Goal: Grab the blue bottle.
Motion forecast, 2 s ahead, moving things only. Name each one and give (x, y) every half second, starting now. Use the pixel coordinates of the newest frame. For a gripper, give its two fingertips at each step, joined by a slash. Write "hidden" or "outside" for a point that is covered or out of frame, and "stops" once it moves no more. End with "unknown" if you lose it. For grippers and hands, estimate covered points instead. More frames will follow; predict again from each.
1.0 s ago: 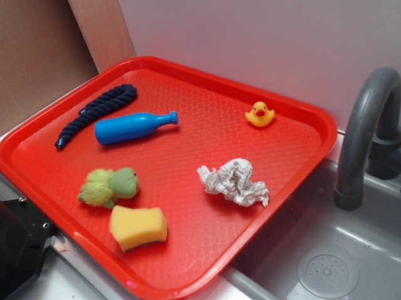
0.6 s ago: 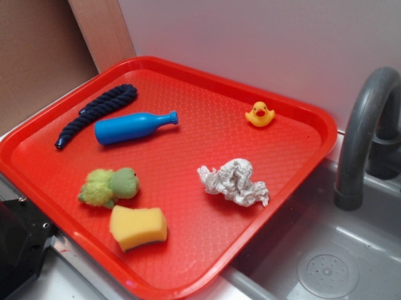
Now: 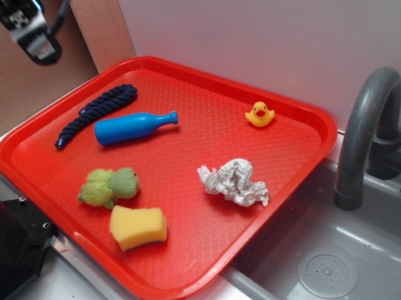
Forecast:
blue plastic bottle: (133, 127) (133, 127) (133, 127) (135, 130) (125, 112)
robot's right gripper: (41, 16)/(57, 45) (94, 52)/(105, 83) (128, 102)/(138, 131) (128, 123)/(135, 146) (120, 113)/(131, 134)

